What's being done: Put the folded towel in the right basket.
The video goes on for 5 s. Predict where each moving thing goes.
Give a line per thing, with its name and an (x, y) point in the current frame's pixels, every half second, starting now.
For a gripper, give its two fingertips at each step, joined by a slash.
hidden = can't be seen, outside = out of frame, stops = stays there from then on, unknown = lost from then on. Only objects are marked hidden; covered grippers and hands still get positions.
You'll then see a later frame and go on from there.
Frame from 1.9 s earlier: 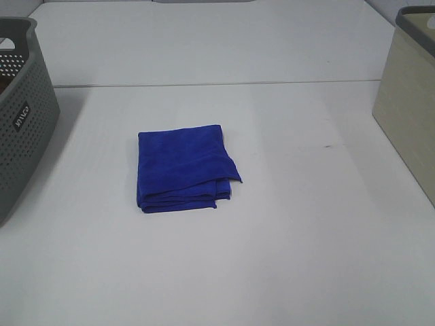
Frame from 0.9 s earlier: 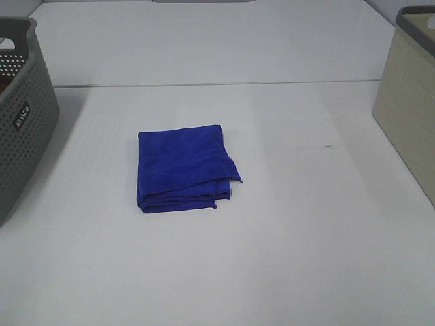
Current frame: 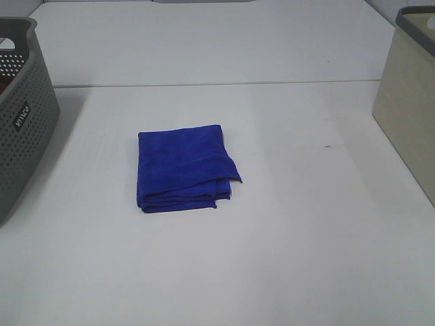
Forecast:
folded blue towel: (184, 168) (184, 168) (184, 168) (184, 168) (184, 168) (184, 168) (184, 168) (184, 168) (184, 168) (173, 169) (151, 170)
black robot gripper: outside outside outside outside outside (320, 49)/(387, 71) (265, 84)/(324, 107) (215, 118)/(265, 142) (207, 133)/(251, 156) (195, 148)/(230, 166) (173, 164)/(193, 173)

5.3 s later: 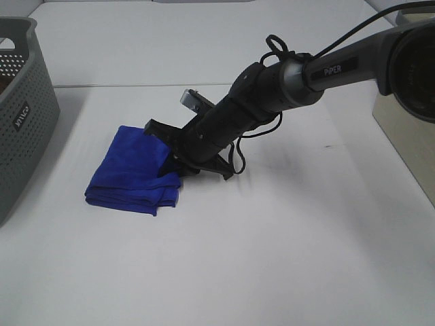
folded blue towel: (135, 171) (183, 148) (330, 38) (432, 22) hidden hidden hidden hidden hidden hidden hidden
black robot gripper: (159, 175)/(169, 177) (198, 129)/(209, 131) (307, 9)/(318, 12) outside outside outside (380, 16)/(434, 8) outside outside outside outside

